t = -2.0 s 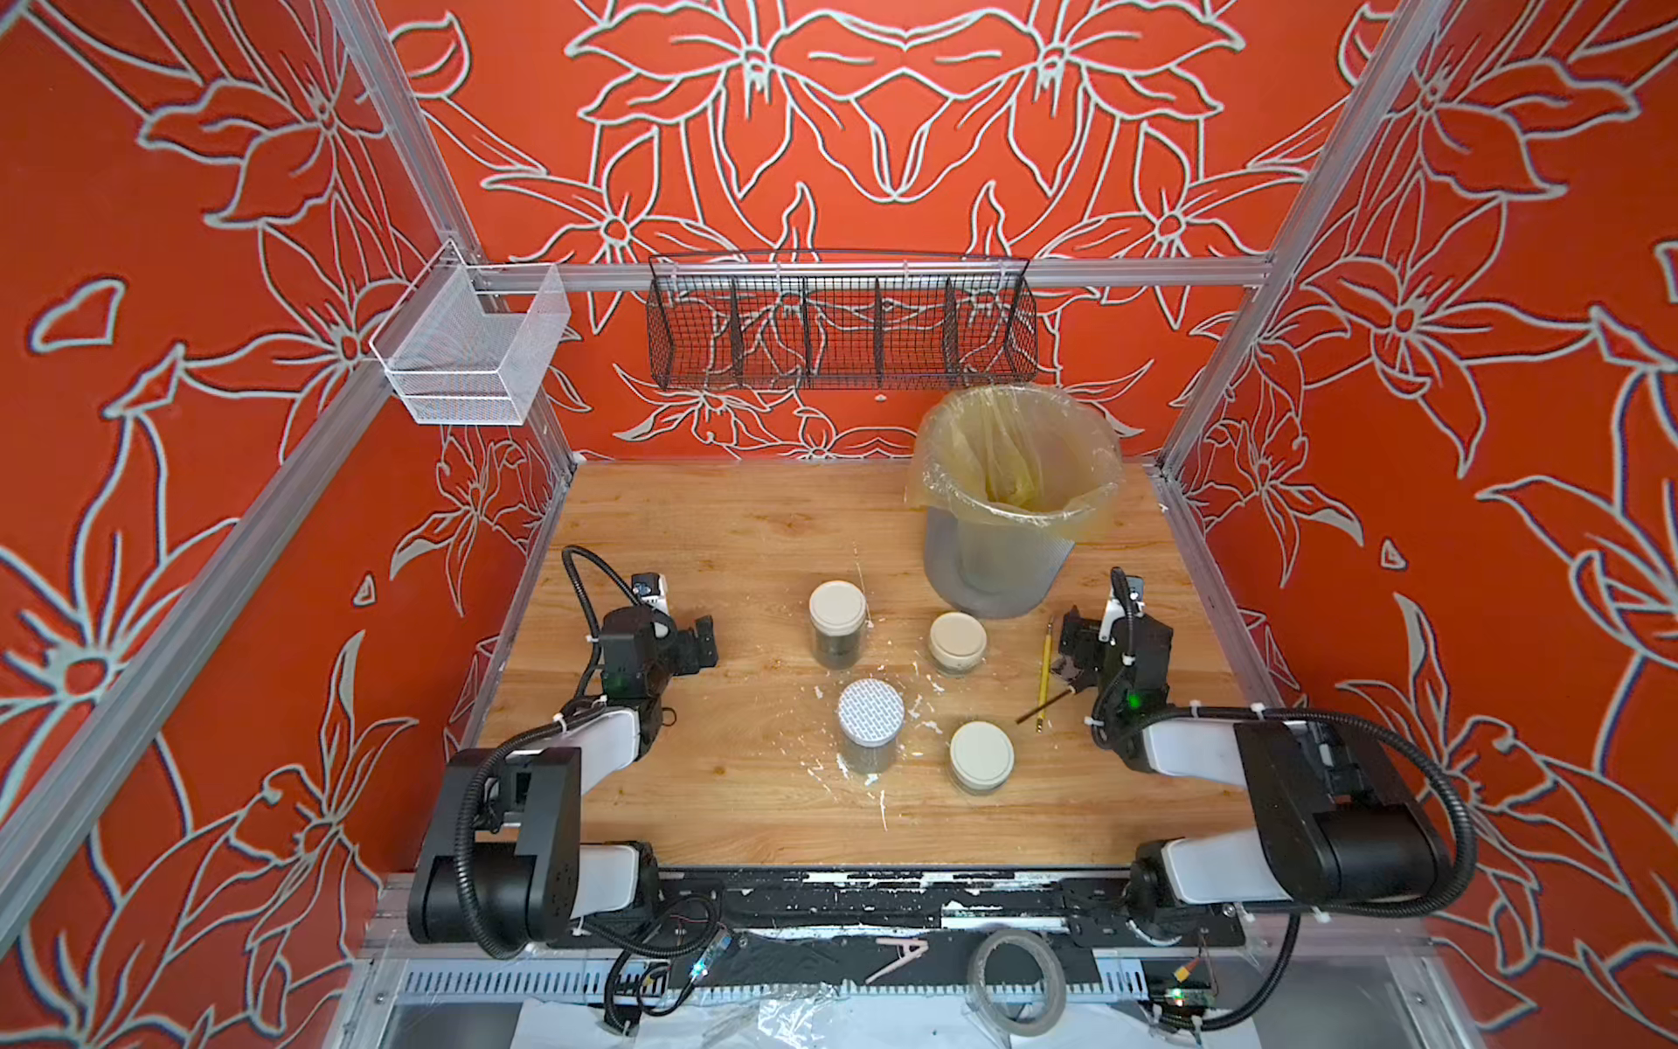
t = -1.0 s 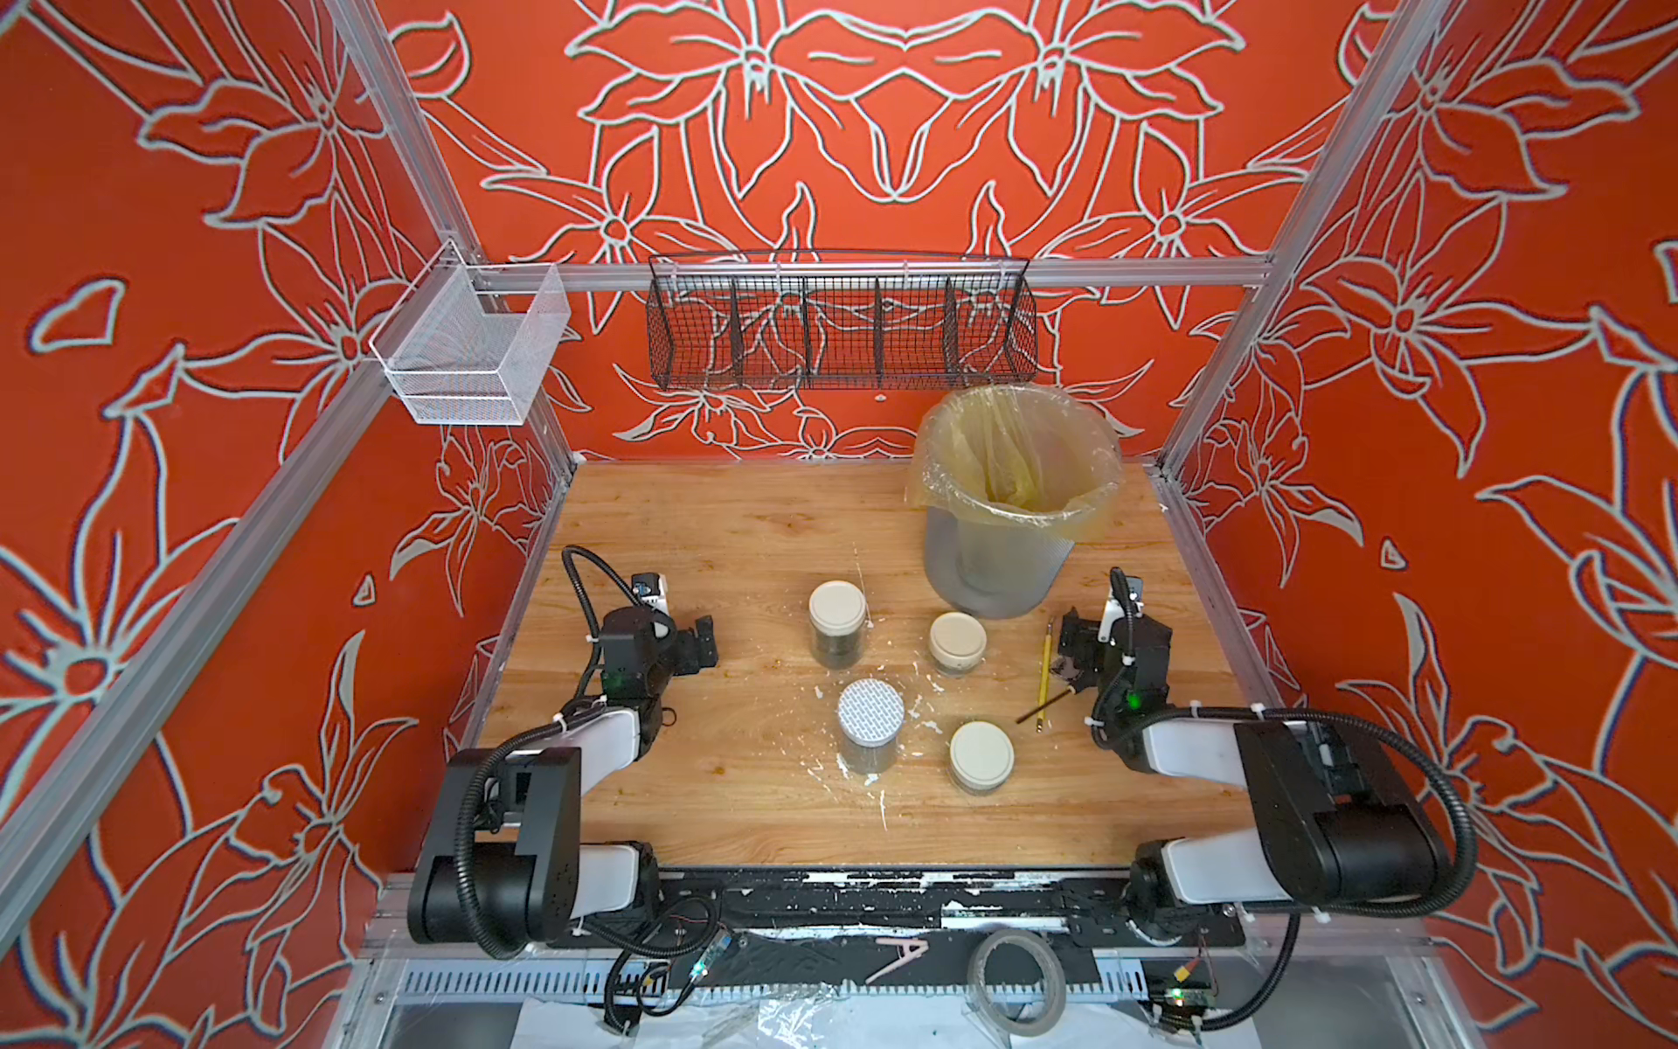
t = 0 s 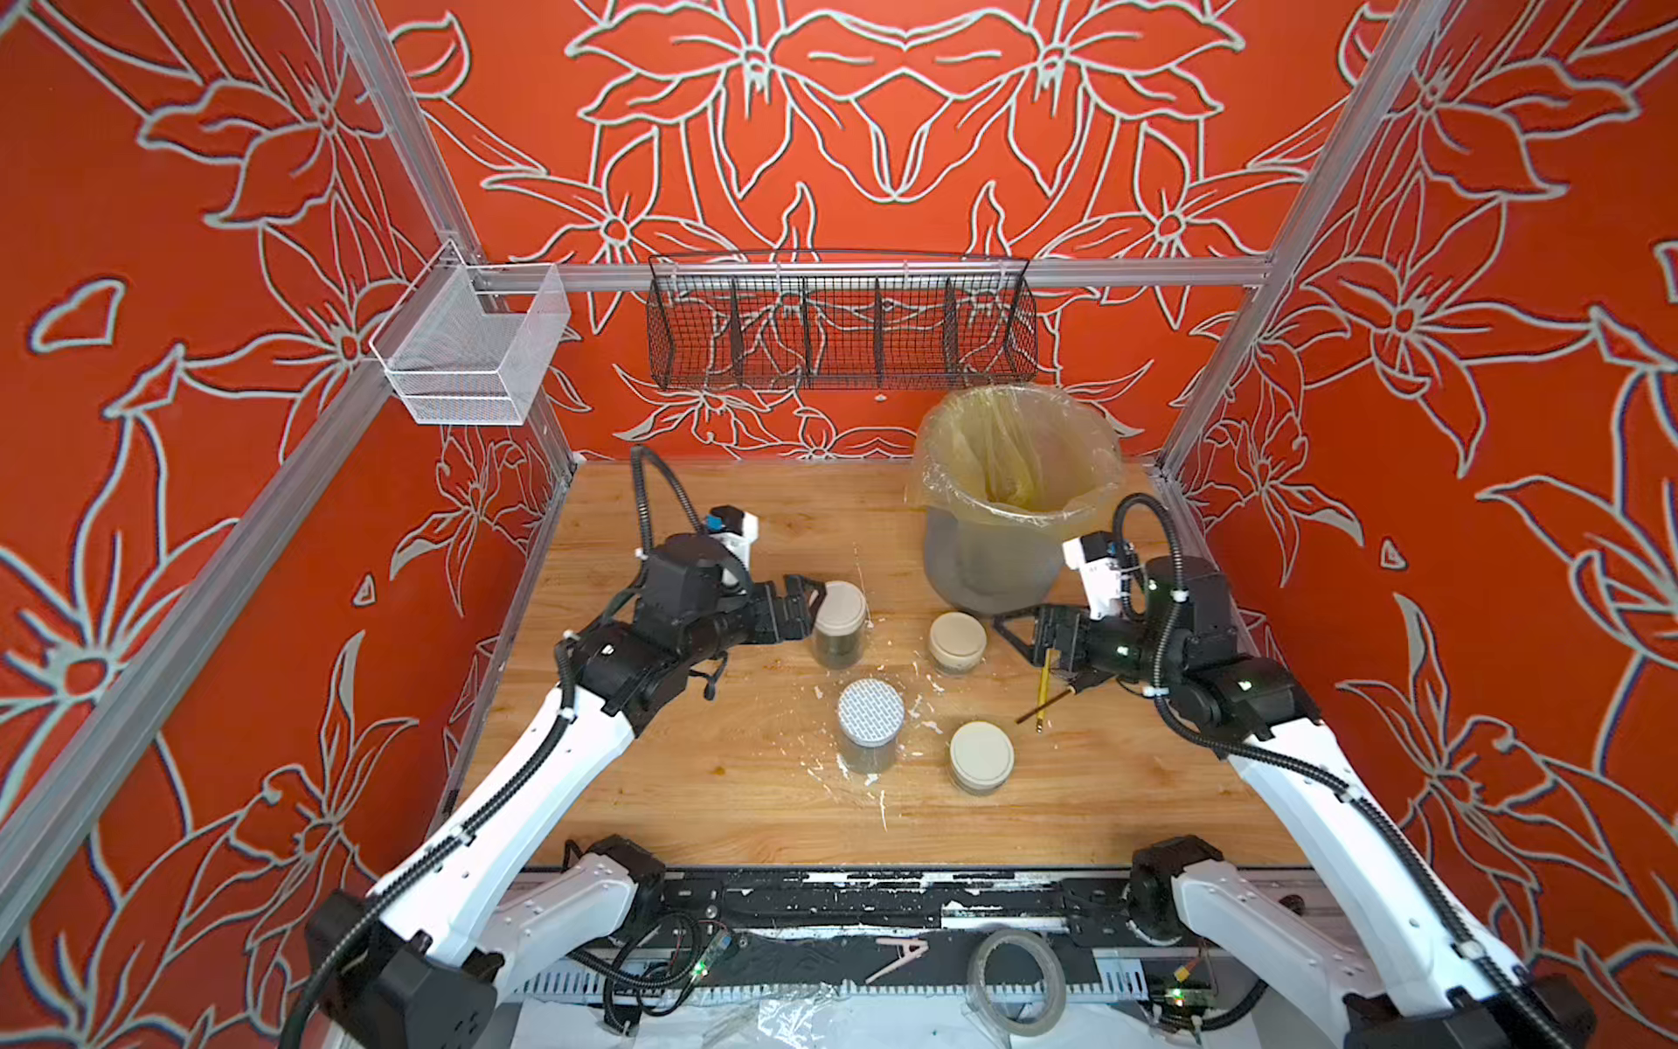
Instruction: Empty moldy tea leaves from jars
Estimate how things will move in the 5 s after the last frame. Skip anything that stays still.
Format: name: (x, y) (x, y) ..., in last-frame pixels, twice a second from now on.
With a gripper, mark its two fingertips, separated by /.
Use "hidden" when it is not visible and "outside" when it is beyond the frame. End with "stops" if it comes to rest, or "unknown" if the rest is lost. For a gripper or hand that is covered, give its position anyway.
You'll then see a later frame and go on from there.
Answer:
glass jar of tea leaves: (836, 629) (836, 629) (836, 629) (836, 631) (846, 616) (868, 590) (888, 597) (889, 593) (899, 583) stops
beige jar lid: (836, 606) (836, 606) (836, 606) (836, 608) (841, 592) (852, 565) (864, 569) (868, 564) (875, 556) stops
robot's left gripper: (760, 594)/(822, 589) (811, 591)/(878, 603) (812, 594)/(875, 607) (815, 599)/(866, 610) (814, 583)/(869, 591) (823, 562)/(876, 568) (839, 563)/(889, 568) (843, 561)/(892, 564) (854, 558)/(909, 543) (842, 503)/(903, 516) (850, 502)/(895, 568)
robot's right gripper: (994, 620)/(1037, 621) (952, 652)/(993, 646) (954, 653)/(998, 646) (956, 652)/(1001, 645) (947, 617)/(989, 589) (917, 635)/(946, 569) (877, 653)/(893, 591) (876, 646)/(893, 587) (886, 620)/(917, 564) stops

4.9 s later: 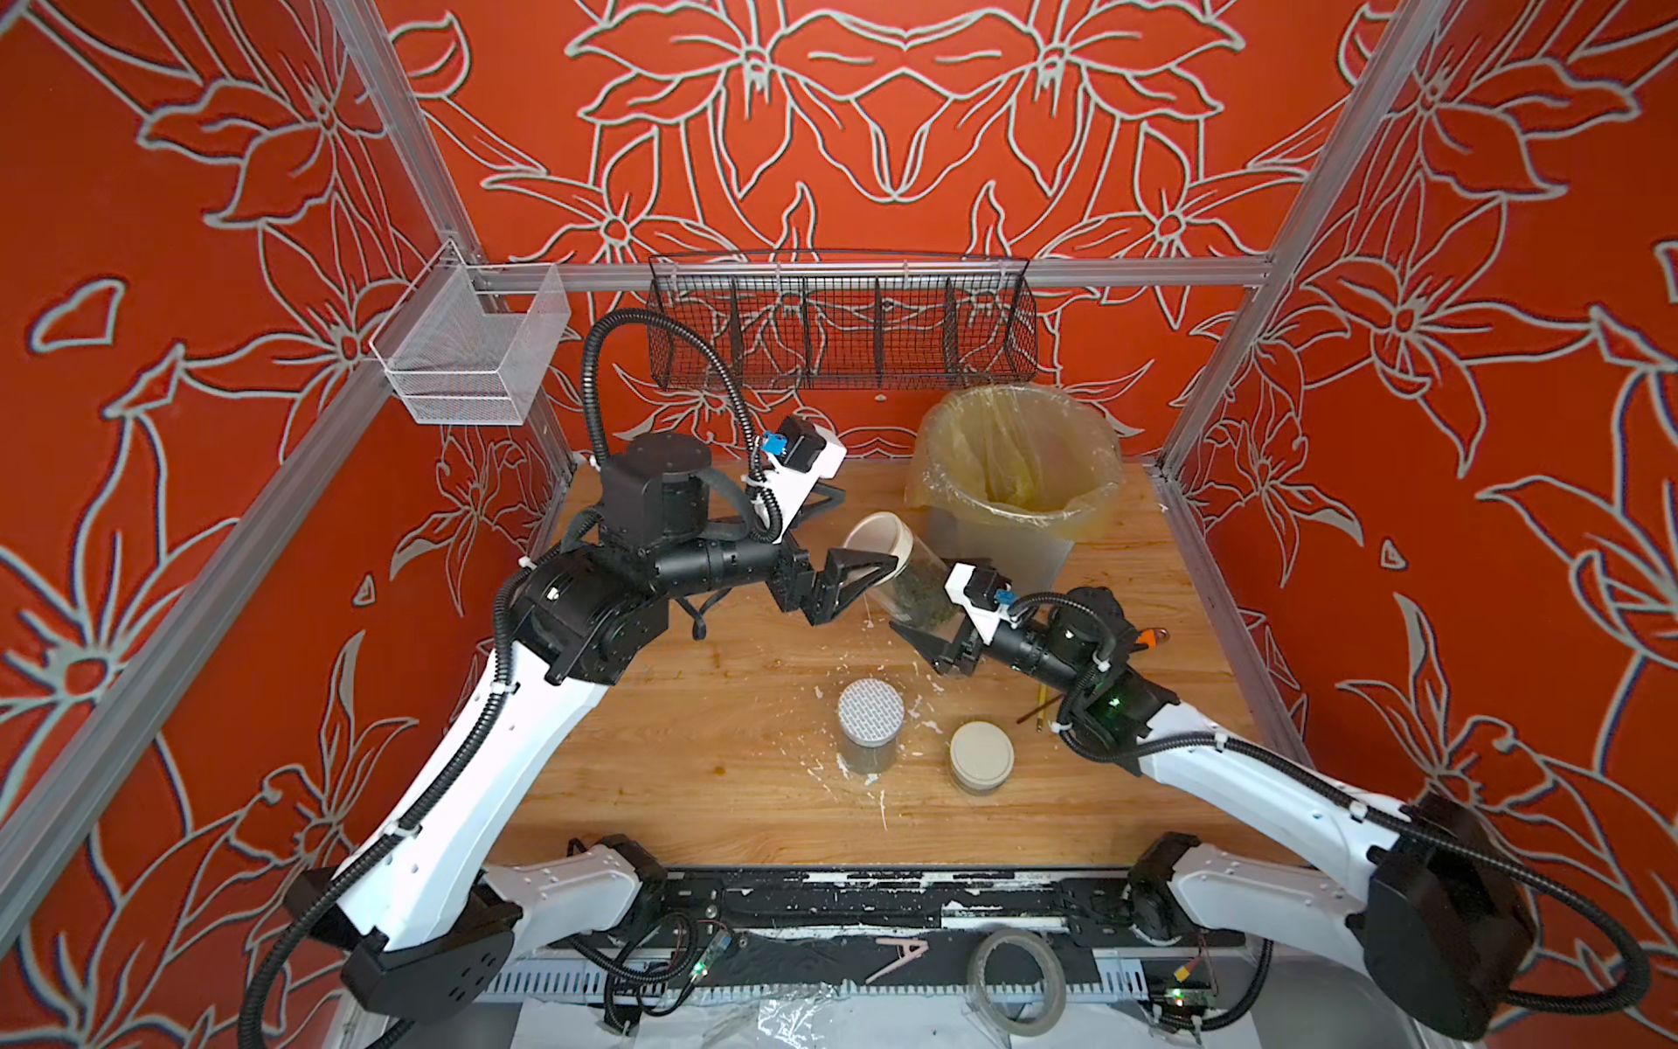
beige jar lid: (878, 548) (884, 551) (884, 549) (882, 538) (873, 524) (888, 523) stops
robot's left gripper: (847, 500)/(895, 564) (853, 507)/(889, 568) (878, 525)/(903, 573) (873, 522)/(909, 539) (855, 525)/(904, 504) (858, 513)/(908, 487) (879, 497)/(942, 483) (864, 476)/(930, 479) (882, 499)/(935, 538) (888, 518)/(929, 551) (878, 525)/(926, 549)
robot's right gripper: (890, 623)/(921, 563) (894, 629)/(923, 565) (894, 629)/(923, 565) (891, 609)/(926, 550) (885, 586)/(925, 532) (889, 576)/(931, 520) (887, 577)/(929, 522) (888, 586)/(929, 529) (890, 587)/(930, 529) (887, 596)/(925, 537) (891, 595)/(937, 525)

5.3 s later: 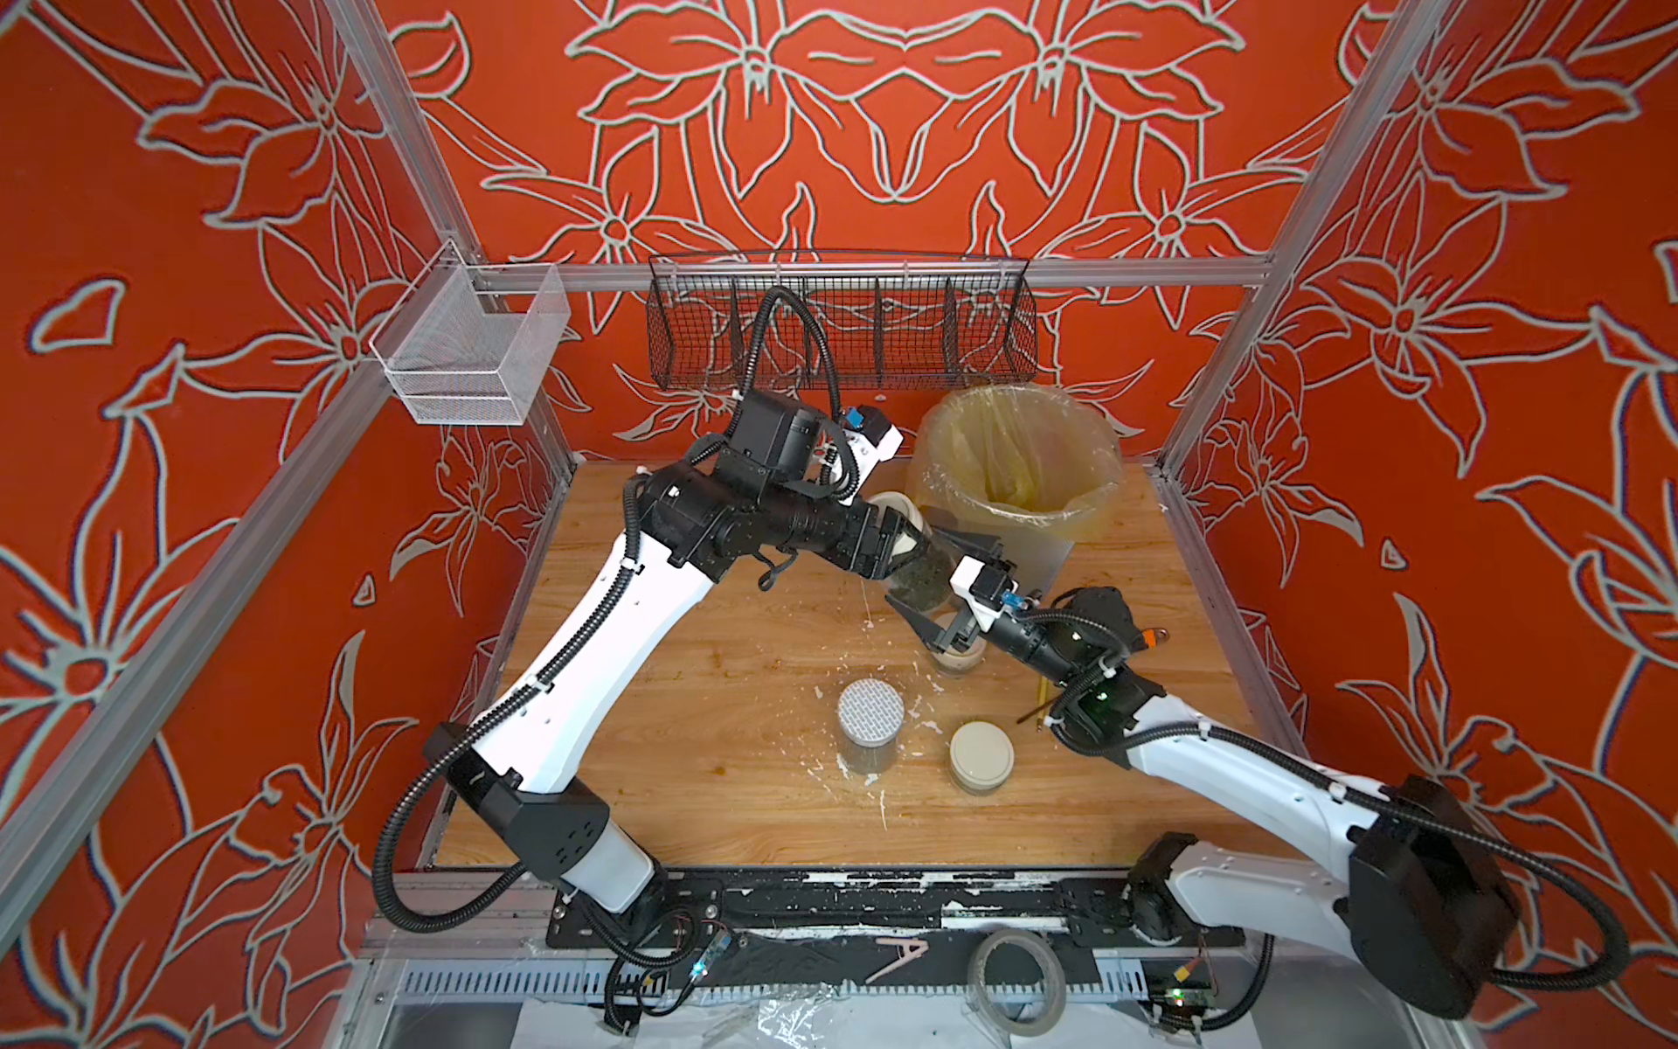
glass jar of tea leaves: (912, 556) (912, 556) (912, 556) (912, 557) (912, 559) (920, 572) (918, 582) (918, 584) (916, 574) (921, 552) (954, 559)
robot's left gripper: (878, 525)/(926, 548) (877, 525)/(925, 546) (876, 522)/(927, 539) (867, 510)/(933, 500) (839, 460)/(903, 496) (869, 521)/(898, 597) (882, 523)/(909, 595) (882, 521)/(911, 589) (890, 533)/(915, 580) (843, 509)/(896, 499) (750, 522)/(808, 513)
robot's right gripper: (888, 595)/(929, 529) (879, 590)/(922, 521) (881, 584)/(919, 524) (883, 578)/(923, 519) (888, 589)/(927, 530) (895, 610)/(930, 544) (894, 620)/(925, 554) (893, 623)/(922, 556) (895, 616)/(927, 552) (903, 586)/(942, 534) (926, 584)/(975, 529)

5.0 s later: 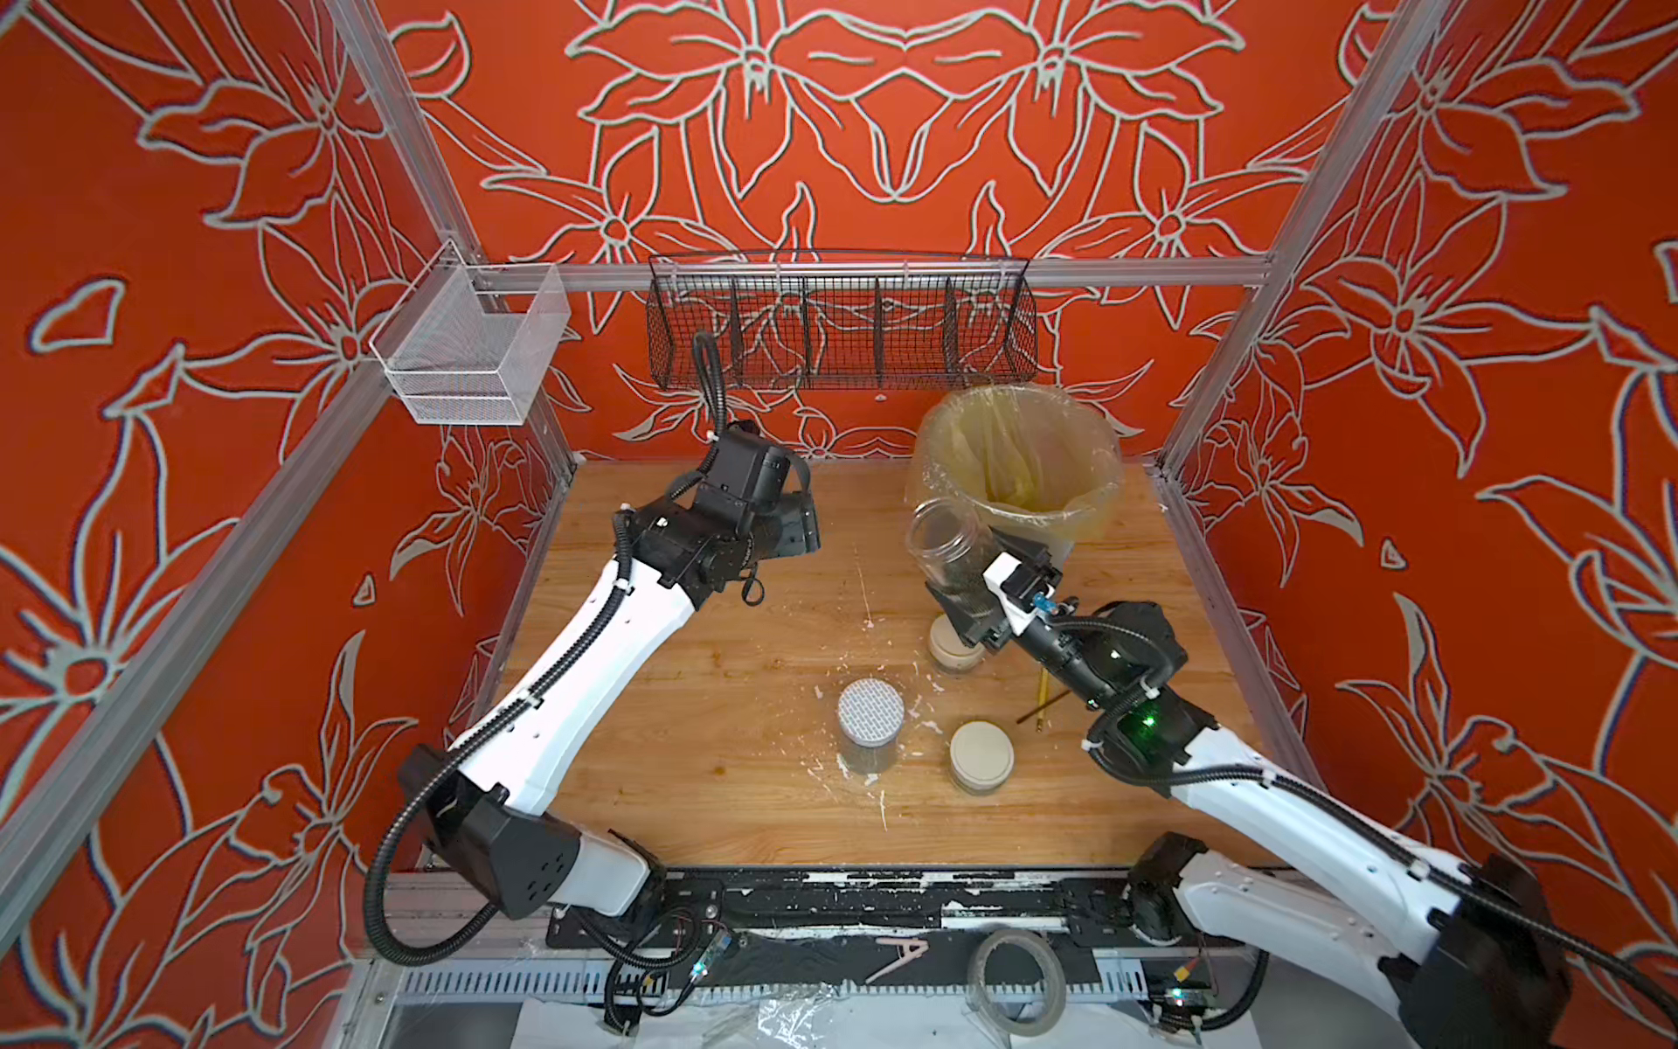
glass jar of tea leaves: (954, 559) (972, 571) (972, 579) (961, 574) (947, 561) (936, 547) (931, 532) stops
robot's left gripper: (750, 522)/(808, 513) (761, 588)/(812, 586) (757, 617)/(804, 613) (751, 626)/(806, 621) (774, 550)/(830, 534) (847, 542)/(894, 547) (886, 545)/(932, 556) (908, 540)/(946, 545) (908, 541)/(947, 534) (906, 532)/(945, 509) (904, 532)/(943, 508)
robot's right gripper: (926, 584)/(975, 529) (948, 604)/(990, 551) (944, 623)/(984, 574) (941, 624)/(981, 576) (925, 605)/(966, 561) (911, 581)/(952, 539) (902, 579)/(938, 534) (891, 581)/(924, 538) (892, 582)/(929, 533) (903, 567)/(949, 507) (890, 550)/(932, 499)

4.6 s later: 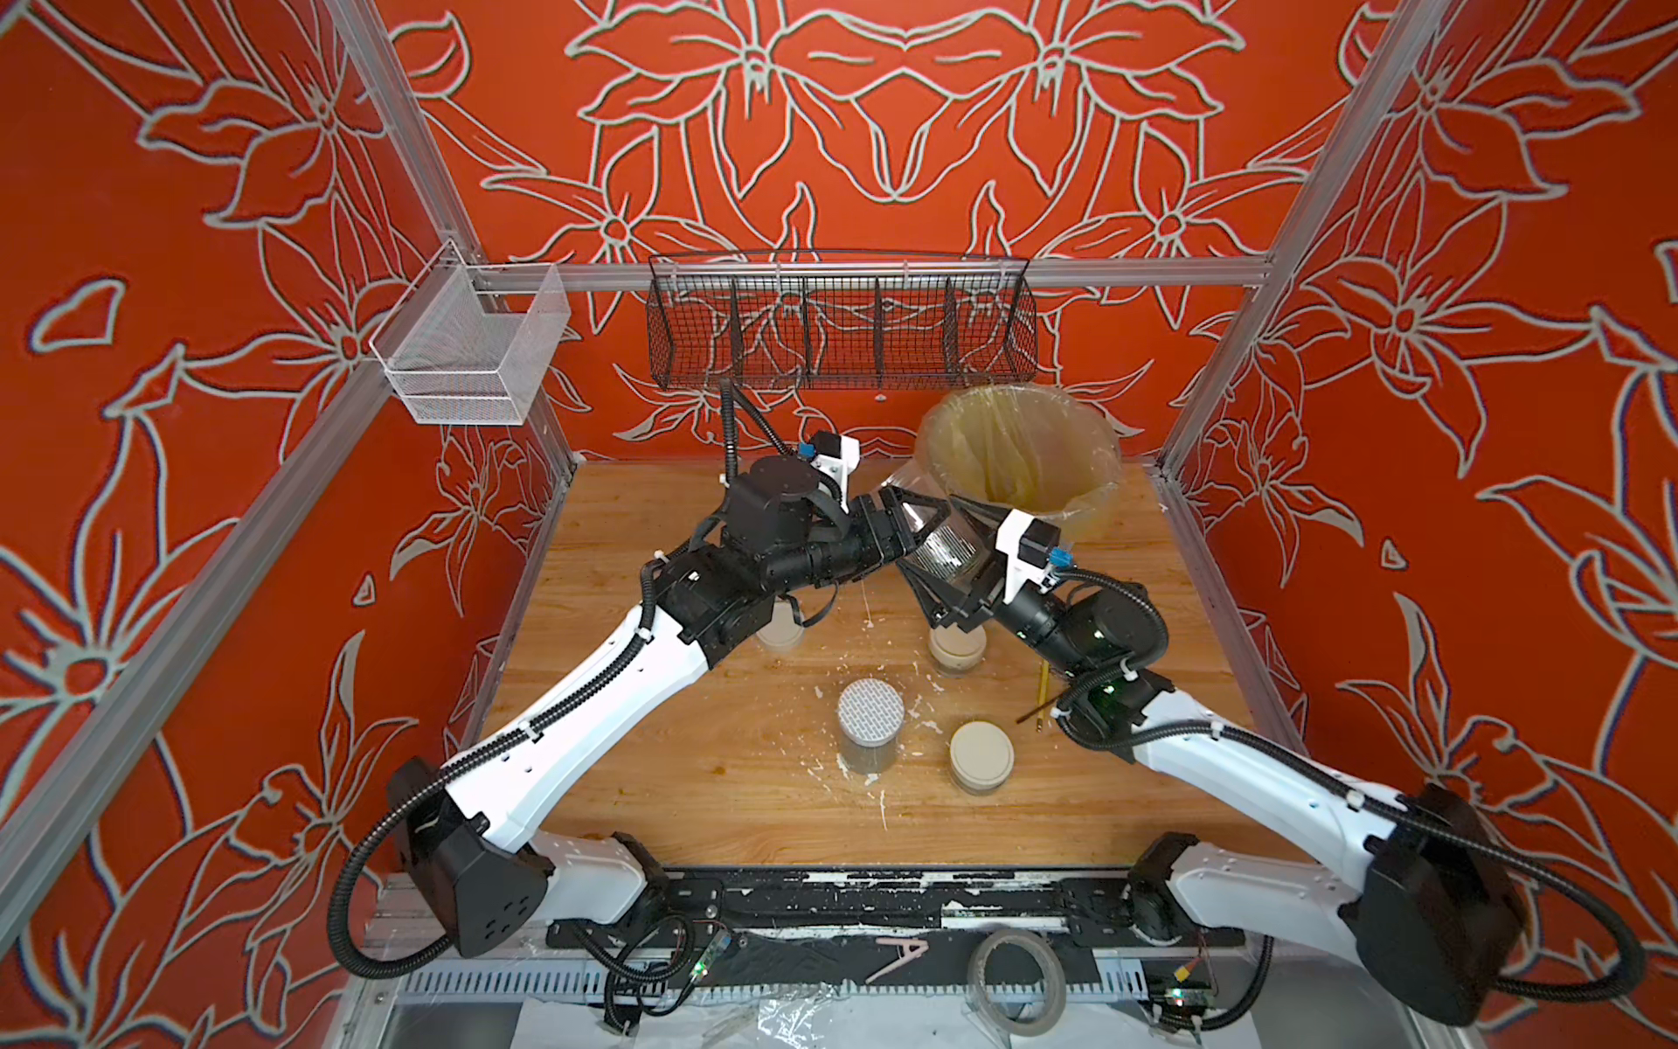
glass jar of tea leaves: (939, 530) (928, 524) (928, 523) (928, 522) (946, 520) (981, 467) (1034, 419) (1033, 428) (1021, 445) (1016, 454) (1013, 458)
robot's left gripper: (907, 533)/(946, 510) (904, 532)/(943, 507) (904, 532)/(943, 506) (905, 533)/(943, 506) (902, 520)/(949, 492) (878, 497)/(929, 491) (838, 523)/(903, 549) (827, 544)/(891, 575) stops
robot's right gripper: (898, 561)/(946, 501) (890, 549)/(932, 499) (890, 549)/(938, 495) (892, 545)/(935, 498) (904, 540)/(947, 493) (935, 492)/(990, 458) (1013, 407)/(1077, 403) (998, 428)/(1061, 428) (999, 431)/(1060, 433) (994, 439)/(1055, 439) (999, 443)/(1060, 448)

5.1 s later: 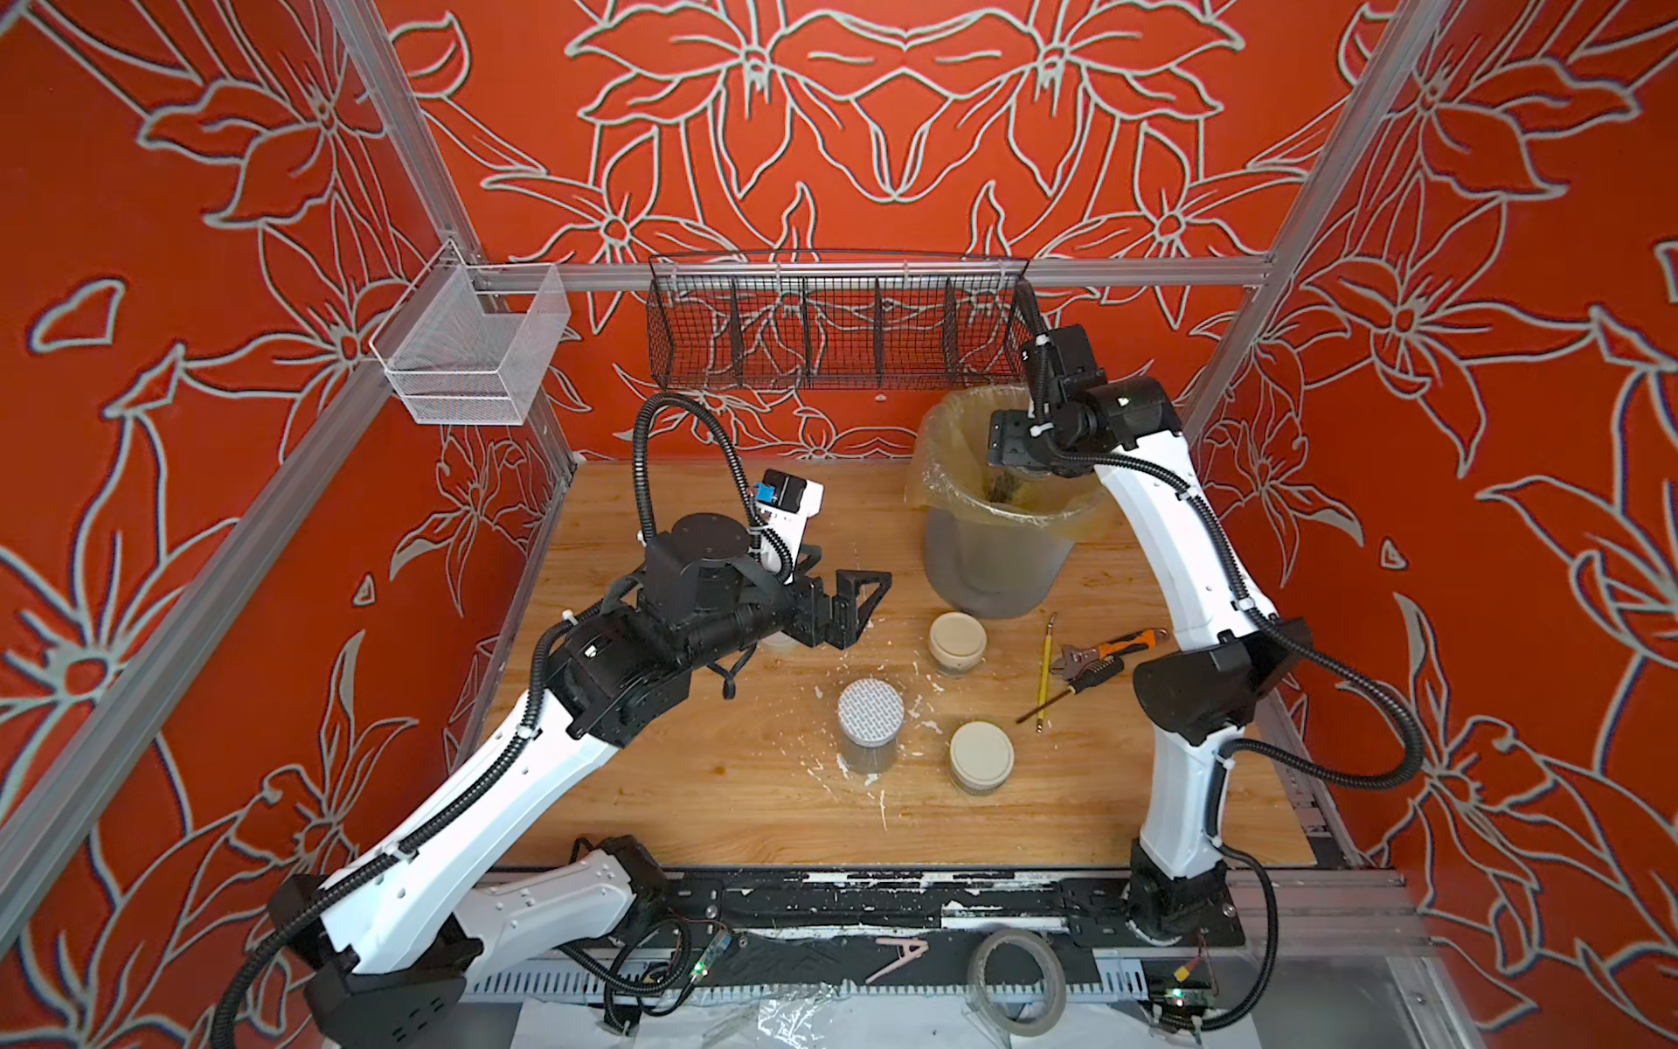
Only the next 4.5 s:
glass jar of tea leaves: (1012, 459) (1023, 459) (1029, 449) (1017, 452) (1012, 456) (1018, 453) (1023, 444) (1013, 451) (1025, 454) (1045, 441)
robot's left gripper: (824, 553)/(890, 580) (826, 553)/(892, 579) (835, 553)/(900, 578) (846, 553)/(908, 585) (844, 556)/(905, 590) (845, 553)/(907, 586) (845, 553)/(906, 585) (851, 548)/(911, 589) (913, 502)/(954, 574) (983, 409)/(1015, 485)
robot's right gripper: (999, 445)/(1060, 451) (1004, 449)/(1066, 459) (1020, 424)/(1082, 438) (1004, 433)/(1065, 445) (993, 450)/(1053, 459) (1008, 433)/(1070, 444) (1000, 431)/(1061, 441) (988, 443)/(1050, 447) (1013, 454)/(1075, 461) (1033, 415)/(1094, 434)

